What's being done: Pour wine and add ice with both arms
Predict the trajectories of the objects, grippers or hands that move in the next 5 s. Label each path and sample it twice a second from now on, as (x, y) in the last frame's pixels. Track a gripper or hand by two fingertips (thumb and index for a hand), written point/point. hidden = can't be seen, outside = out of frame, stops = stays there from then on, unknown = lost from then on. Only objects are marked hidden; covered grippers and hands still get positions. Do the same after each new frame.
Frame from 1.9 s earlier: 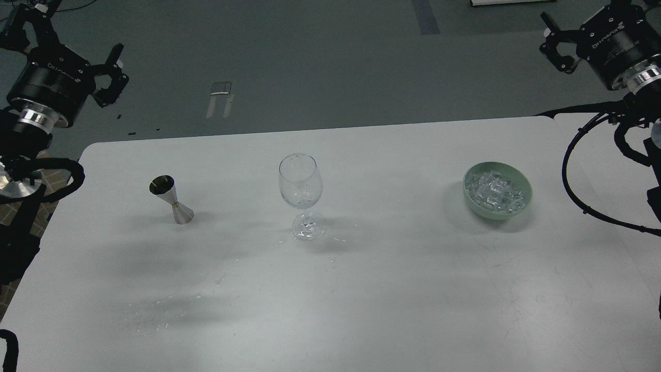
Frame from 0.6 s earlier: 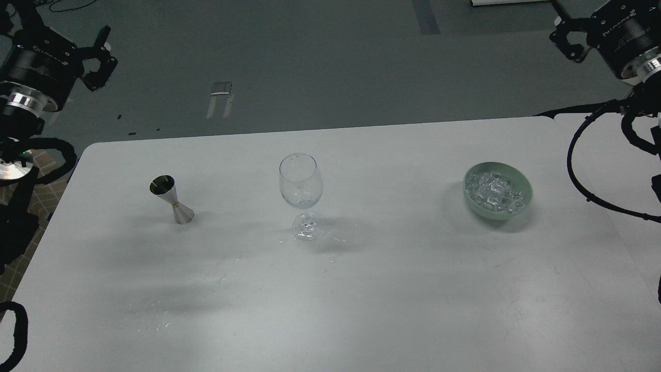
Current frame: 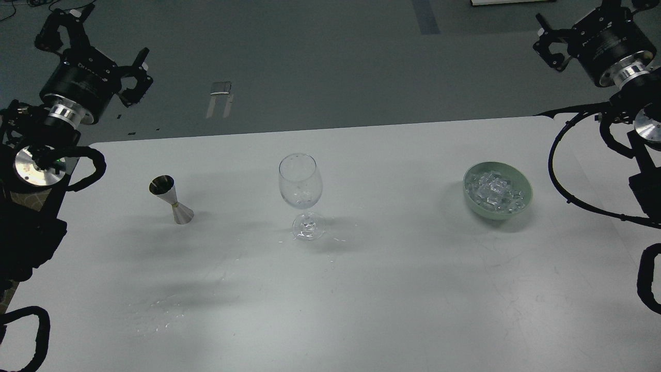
robot's left gripper: (93, 9)/(143, 49) (66, 56)/(123, 85) (69, 144)/(127, 160) (121, 209)/(173, 220) (164, 219)/(198, 226) (165, 210)/(193, 214) (161, 206)/(183, 209) (162, 202)/(182, 205) (152, 197)/(173, 200) (152, 190)/(172, 193) (154, 184)/(171, 186)
robot's right gripper: outside/(540, 16) outside/(537, 28) outside/(537, 36) (588, 2)/(537, 43) outside/(544, 41) (596, 5)/(543, 46) stops

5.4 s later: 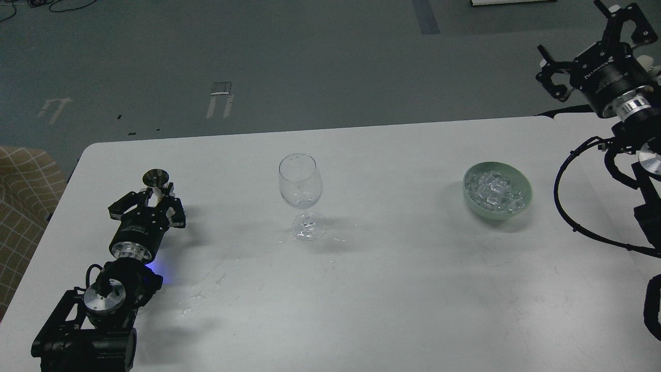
steel jigger: (164, 192) (163, 183) (161, 174) (165, 162) (166, 148) (200, 129) (232, 125) (252, 124) (258, 125) stops
robot's left gripper: (154, 182)/(169, 184) (156, 178)/(166, 179) (155, 166)/(162, 167) (166, 150)/(171, 151) (171, 142)/(171, 142) (210, 124)/(210, 124) (264, 125)/(264, 125) (258, 121)/(258, 121) (267, 117)/(267, 117) (259, 120)/(259, 120) (263, 121)/(263, 121)

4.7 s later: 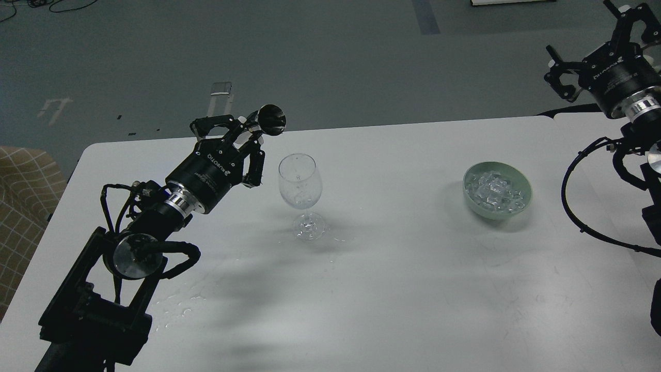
steel jigger: (254, 125) (260, 129) (263, 130) (265, 122) (257, 117) (251, 112) (241, 105) (176, 129) (128, 155) (137, 179) (138, 181)
robot's left gripper: (261, 118)/(261, 118) (266, 121)/(266, 121) (269, 125)/(269, 125) (268, 109)/(268, 109) (259, 109)/(259, 109) (255, 97)/(255, 97) (244, 93)/(244, 93) (150, 107)/(150, 107) (133, 168)/(133, 168) (135, 177)/(137, 178) (132, 178)/(144, 179)
robot's right gripper: (604, 6)/(551, 47) (604, 6)/(551, 47) (604, 6)/(551, 47) (604, 7)/(552, 48) (606, 5)/(552, 46) (609, 4)/(555, 46) (608, 7)/(555, 48) (606, 16)/(554, 56) (598, 25)/(549, 65) (616, 21)/(566, 64) (612, 22)/(563, 64)

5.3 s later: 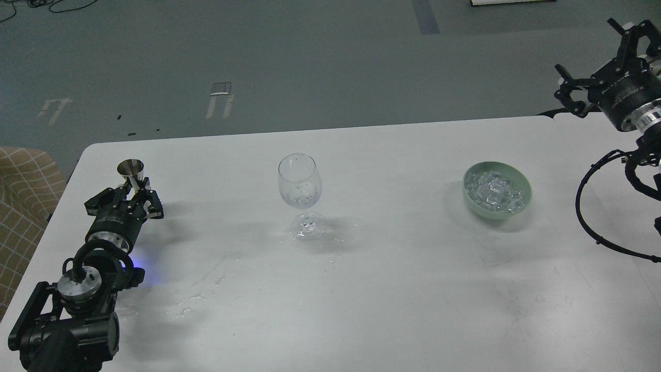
robot's left gripper: (127, 179)/(148, 180) (124, 172)/(147, 174) (120, 171)/(153, 174) (98, 161)/(141, 166) (67, 99)/(123, 115) (91, 68)/(144, 102) (91, 38)/(145, 76) (104, 60)/(155, 95) (106, 57)/(158, 91) (105, 61)/(158, 93) (104, 65)/(157, 97)
robot's right gripper: (605, 25)/(557, 66) (602, 27)/(554, 69) (600, 27)/(553, 68) (599, 28)/(552, 69) (598, 8)/(549, 53) (572, 12)/(552, 62) (550, 37)/(582, 58) (499, 96)/(537, 102) (475, 170)/(510, 166) (485, 172)/(520, 166) (489, 187)/(517, 182)

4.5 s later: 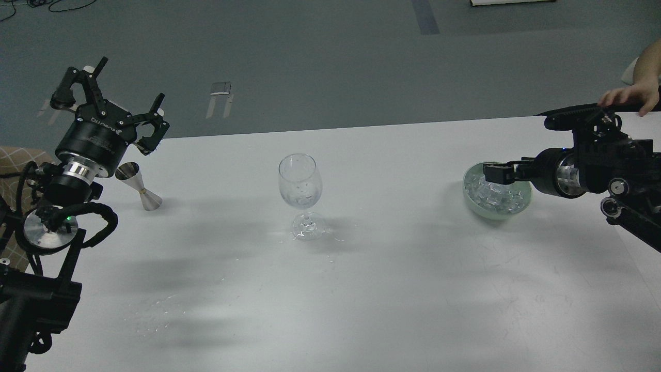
human hand: (640, 114)/(601, 104) (636, 117)/(611, 110) (633, 120)/(616, 113) (635, 118)/(616, 113) stops
robot's left gripper: (105, 61)/(157, 93) (104, 66)/(157, 97) (97, 76)/(150, 105) (97, 80)/(149, 109) (94, 81)/(147, 109) (93, 81)/(145, 109) (93, 80)/(145, 108) (88, 83)/(141, 111) (90, 90)/(142, 117) (89, 96)/(141, 122) (88, 98)/(140, 124)
robot's right gripper: (485, 174)/(519, 169) (489, 189)/(516, 183) (484, 190)/(508, 185) (488, 189)/(505, 186) (490, 188)/(504, 185) (488, 190)/(506, 186) (487, 188)/(514, 182) (491, 200)/(517, 194) (497, 204)/(518, 199) (491, 202)/(512, 198) (496, 201)/(504, 199)

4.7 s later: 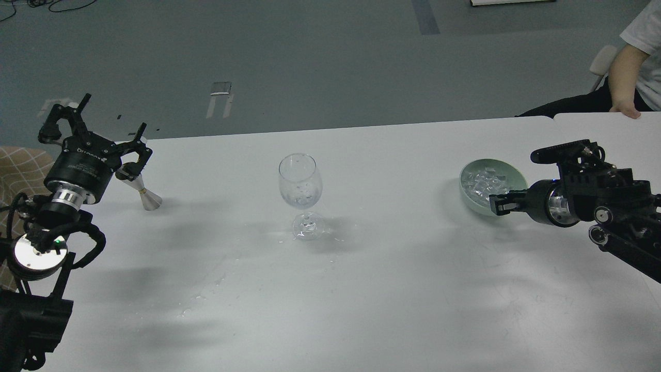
clear ice cube: (495, 194) (495, 192) (493, 167) (442, 112) (323, 104) (280, 133) (290, 148) (299, 194) stops
robot's left gripper: (88, 97)/(140, 123) (88, 97)/(140, 123) (79, 95)/(132, 121) (69, 90)/(124, 117) (47, 96)/(104, 122) (40, 98)/(98, 123) (41, 98)/(99, 124) (42, 100)/(99, 125) (48, 95)/(105, 121) (73, 61)/(128, 92) (90, 59)/(145, 89)
robot's right gripper: (491, 202)/(507, 199) (495, 202)/(504, 201) (501, 177)/(511, 175) (432, 107)/(441, 105) (289, 115)/(299, 112) (273, 142)/(285, 138) (280, 142)/(295, 137) (271, 147)/(312, 131) outside/(358, 1) outside outside

